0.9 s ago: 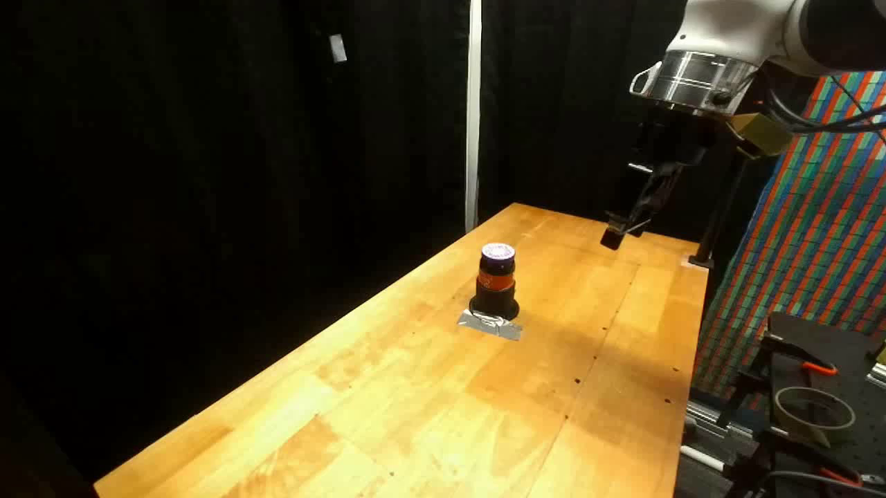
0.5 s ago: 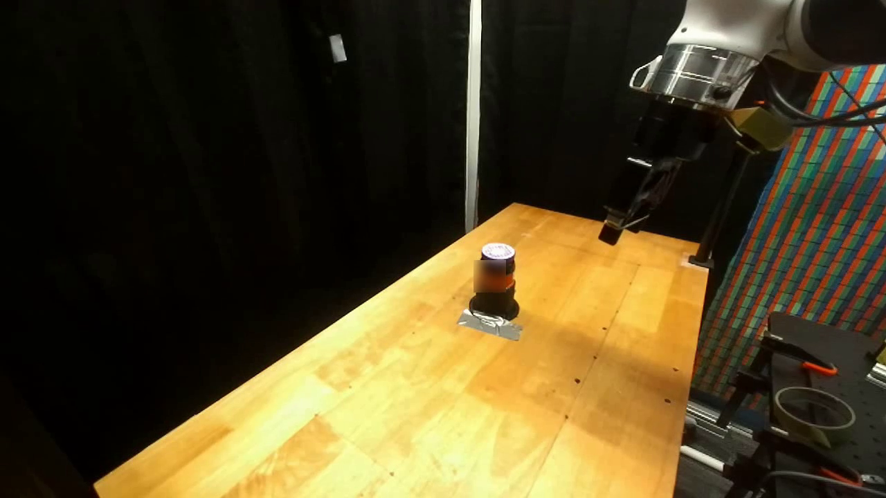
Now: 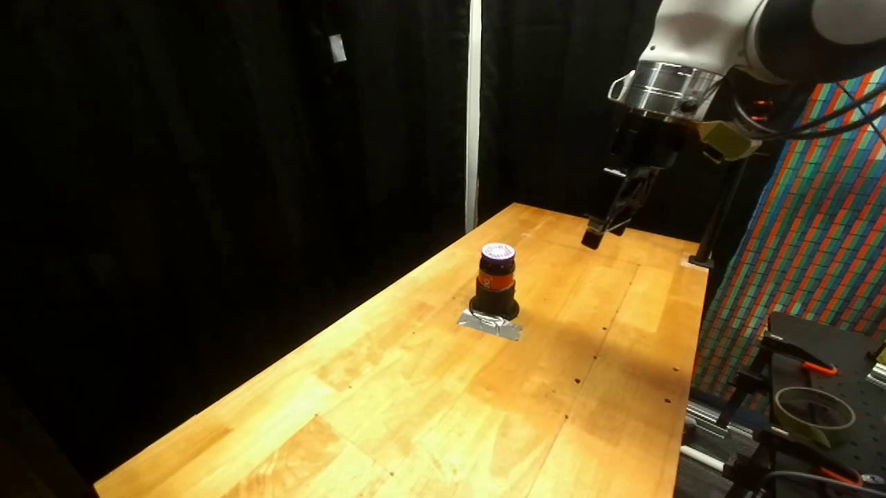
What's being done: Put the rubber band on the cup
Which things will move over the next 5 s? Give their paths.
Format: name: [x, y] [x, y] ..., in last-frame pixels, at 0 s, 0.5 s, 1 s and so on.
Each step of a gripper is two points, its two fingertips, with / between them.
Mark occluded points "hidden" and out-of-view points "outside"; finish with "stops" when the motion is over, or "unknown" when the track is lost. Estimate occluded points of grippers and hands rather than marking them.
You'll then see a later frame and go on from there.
thin rubber band: [606, 227] [535, 226] [496, 237] [481, 238] [485, 245] [492, 251] [500, 259] [502, 266] stops
gripper: [613, 232]/[590, 245] [546, 231]/[519, 244] [506, 243]/[480, 258] [494, 240]/[468, 257] [498, 243]/[476, 263] [506, 247]/[488, 269] [518, 254]/[507, 277] [522, 264]/[512, 288] [530, 271]/[519, 295] [534, 287]/[529, 297] [535, 291]/[531, 296]

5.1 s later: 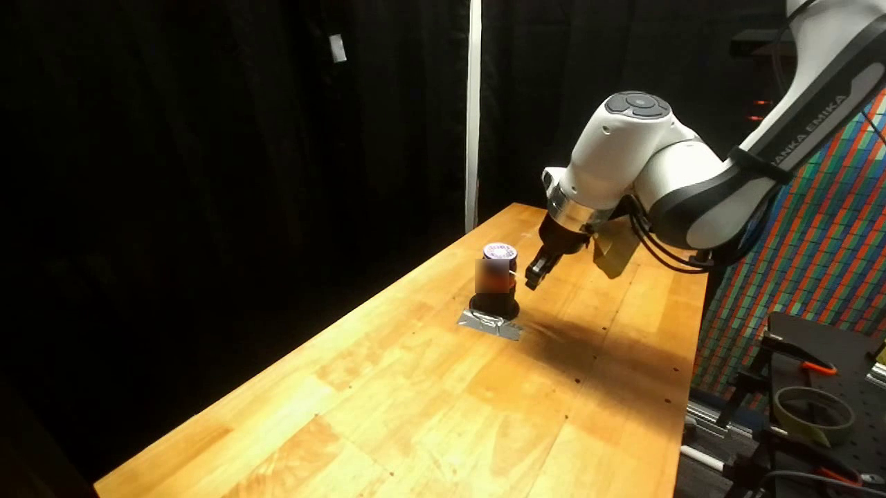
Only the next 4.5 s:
gripper: [534, 283]/[529, 288] [526, 265]/[520, 269] [526, 274]/[520, 279] [539, 288]/[531, 292] [546, 291]/[539, 294] [545, 293]/[539, 294] [555, 298]/[549, 300] [563, 248]/[549, 254] [612, 191]/[586, 206] [655, 190]/[637, 213]

